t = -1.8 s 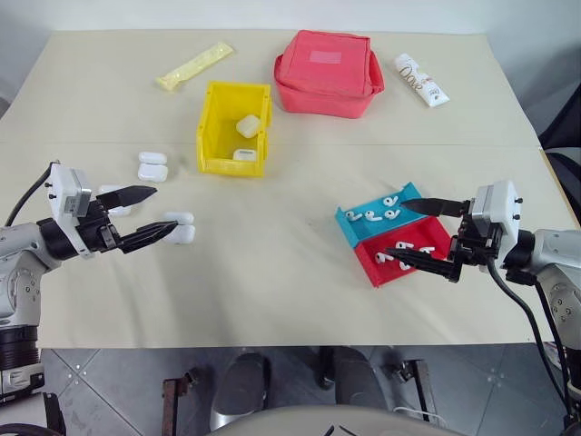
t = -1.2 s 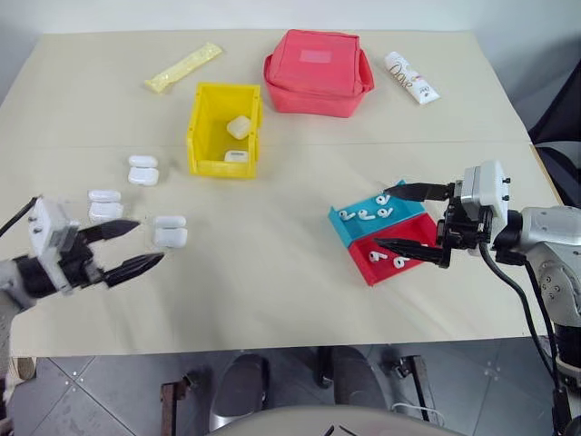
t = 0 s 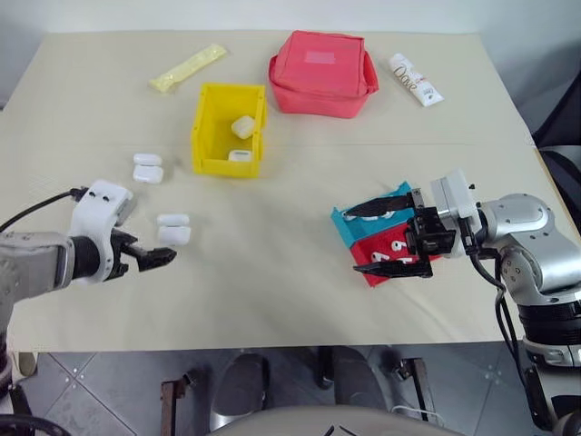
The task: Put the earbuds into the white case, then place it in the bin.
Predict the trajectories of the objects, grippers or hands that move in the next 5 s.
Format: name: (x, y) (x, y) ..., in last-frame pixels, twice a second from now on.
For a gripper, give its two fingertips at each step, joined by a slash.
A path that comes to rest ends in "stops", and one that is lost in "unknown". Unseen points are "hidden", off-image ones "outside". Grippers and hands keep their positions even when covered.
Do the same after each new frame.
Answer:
white earbud charging case: (173, 230) (175, 229) (176, 229) (175, 230) (172, 231) (217, 185) (301, 181) (333, 221) (336, 234) (336, 239) (337, 240)
left gripper: (139, 240)/(177, 253) (162, 231)/(195, 238) (169, 227)/(199, 231) (169, 228)/(198, 234) (169, 232)/(190, 237) (213, 190)/(234, 202) (300, 171)/(315, 209) (334, 204)/(342, 249) (338, 216)/(344, 262) (338, 221)/(344, 266) (339, 222)/(346, 266)
right gripper: (345, 213)/(353, 269) (345, 216)/(352, 271) (345, 217)/(350, 272) (346, 219)/(350, 273) (347, 219)/(349, 272) (361, 206)/(360, 259) (401, 205)/(386, 252) (441, 227)/(415, 267) (436, 243)/(417, 274) (421, 257)/(411, 276) (421, 258)/(416, 273)

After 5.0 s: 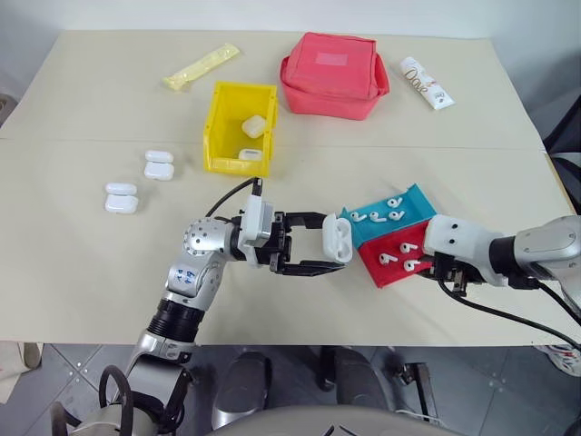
right gripper: (421, 258)/(416, 273) (415, 257)/(410, 271) (411, 260)/(408, 271) (411, 260)/(408, 271) (418, 262)/(414, 276) (425, 265)/(419, 280) (419, 265)/(414, 281) (416, 260)/(412, 276) (412, 257)/(407, 270) stops

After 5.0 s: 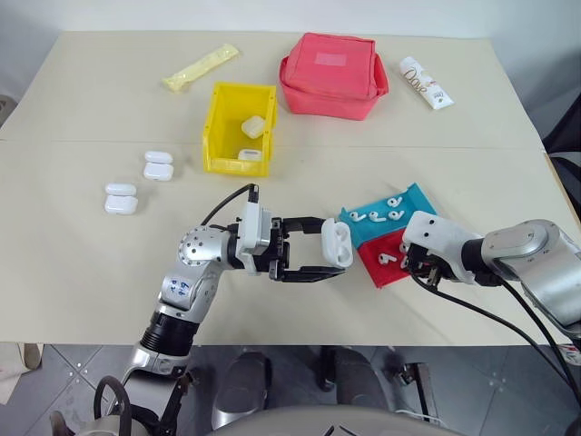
white earbud charging case: (336, 243) (333, 246) (336, 229) (338, 224) (341, 229) (344, 231) (342, 229) (332, 230) (329, 231) (333, 233) (337, 234)
white earbud: (409, 264) (393, 238) (361, 191) (348, 198) (347, 209) (351, 216) (349, 214) (340, 211) (337, 211) (341, 213) (346, 215)
left gripper: (338, 225)/(346, 271) (335, 229)/(342, 273) (338, 213)/(345, 257) (340, 207)/(348, 253) (342, 213)/(350, 258) (344, 216)/(350, 261) (342, 214)/(348, 258) (334, 215)/(341, 259) (332, 217)/(338, 261) (335, 218)/(340, 263) (338, 219)/(343, 265)
right gripper: (409, 260)/(404, 269) (394, 232)/(387, 242) (357, 180)/(350, 197) (345, 188)/(337, 205) (344, 199)/(338, 215) (348, 206)/(342, 222) (346, 204)/(341, 221) (336, 201)/(332, 217) (333, 201)/(329, 217) (337, 203)/(334, 220) (341, 206)/(339, 222)

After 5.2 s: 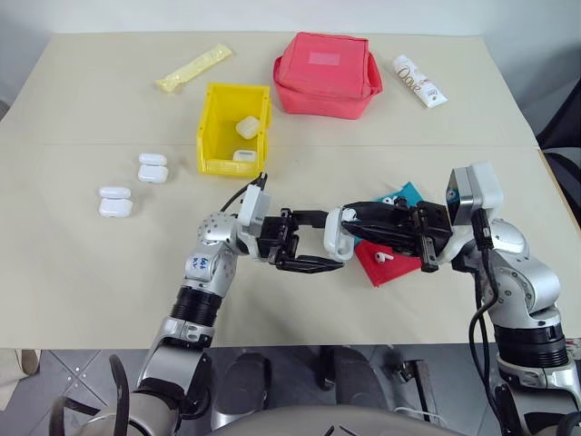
white earbud charging case: (339, 234) (332, 221) (326, 211) (315, 206) (307, 202) (306, 205) (305, 208) (303, 212) stops
white earbud: (348, 216) (340, 207) (334, 201) (322, 196) (312, 192) (310, 195) (308, 198) (307, 201) stops
left gripper: (340, 220)/(344, 265) (334, 206)/(341, 251) (328, 196)/(337, 241) (317, 193)/(327, 233) (308, 190)/(319, 227) (306, 193)/(318, 230) (305, 196)/(318, 232) (303, 199)/(318, 236) (301, 202)/(315, 238) stops
right gripper: (343, 207)/(341, 223) (341, 212)/(339, 236) (357, 217)/(352, 245) (442, 234)/(426, 256) (509, 247)/(484, 264) (459, 207)/(440, 227) (418, 191)/(405, 212) (388, 194)/(375, 214) (376, 201)/(365, 219) stops

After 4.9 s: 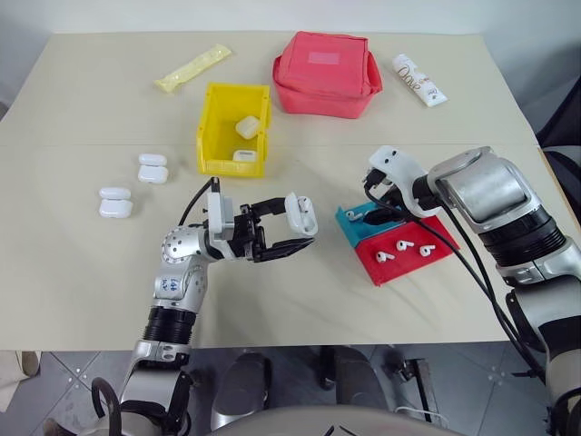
white earbud charging case: (300, 215) (300, 215) (300, 218) (312, 218) (322, 216) (325, 215) (323, 215) (321, 215) (323, 220) stops
white earbud: (304, 204) (304, 204) (304, 207) (318, 207) (327, 203) (330, 201) (330, 203) (329, 203) (331, 209) stops
white earbud: (372, 216) (375, 213) (362, 217) (354, 190) (337, 195) (328, 211) (330, 217) (330, 219) (331, 224) (326, 221) (327, 224)
left gripper: (300, 203)/(314, 240) (300, 203)/(314, 240) (300, 205)/(314, 243) (313, 205)/(323, 243) (324, 201)/(331, 241) (326, 199)/(334, 240) (325, 200)/(333, 241) (323, 201)/(330, 242) (325, 205)/(332, 246) stops
right gripper: (374, 204)/(362, 221) (375, 207)/(369, 216) (365, 213)/(358, 223) (354, 182)/(345, 197) (338, 188)/(328, 202) (330, 205)/(320, 217) (332, 211)/(322, 223) (331, 212)/(321, 226) (332, 217)/(323, 233) (328, 213)/(319, 227) (328, 216)/(319, 230)

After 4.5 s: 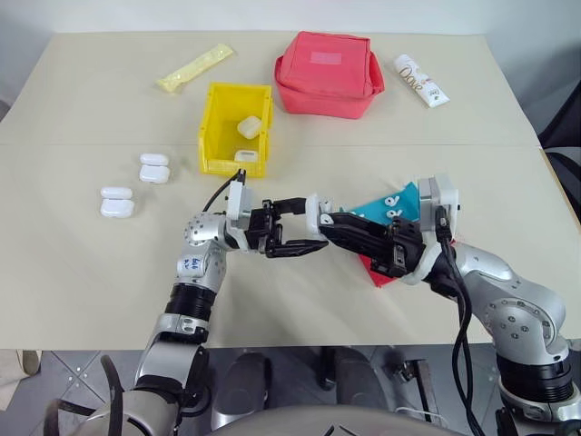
right gripper: (328, 213)/(319, 227) (328, 216)/(319, 230) (328, 219)/(319, 234) (328, 222)/(320, 236) (326, 219)/(316, 241) (326, 217)/(316, 240) (326, 214)/(317, 237) (327, 210)/(318, 233) (336, 197)/(327, 219) (347, 189)/(337, 210) (362, 185)/(350, 204)

